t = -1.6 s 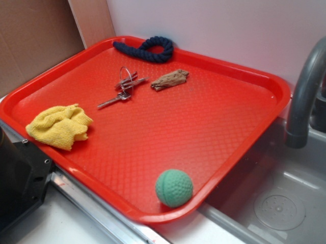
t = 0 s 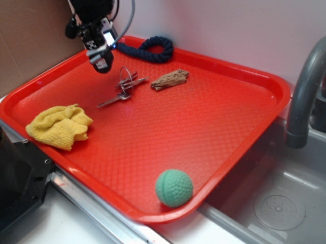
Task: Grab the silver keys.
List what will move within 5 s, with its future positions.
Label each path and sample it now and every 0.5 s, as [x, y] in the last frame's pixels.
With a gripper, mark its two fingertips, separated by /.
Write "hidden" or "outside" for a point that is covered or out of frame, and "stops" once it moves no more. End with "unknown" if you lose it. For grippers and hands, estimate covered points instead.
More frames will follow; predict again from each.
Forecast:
robot's right gripper: [112, 45]/[109, 62] [127, 60]/[119, 77] [127, 60]/[119, 77] [139, 73]/[133, 88] [142, 80]/[139, 87] [141, 81]/[139, 86] [133, 70]/[128, 79] [138, 61]/[121, 80] [125, 71]/[108, 90] [131, 75]/[116, 94] [127, 79]/[119, 88]

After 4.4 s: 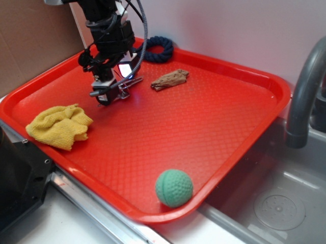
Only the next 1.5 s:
silver keys: [121, 89] [119, 91] [118, 76] [116, 35]
robot's right gripper: [130, 75]/[115, 95] [128, 79]/[119, 90] [119, 78]/[115, 82] [108, 27]/[107, 31]

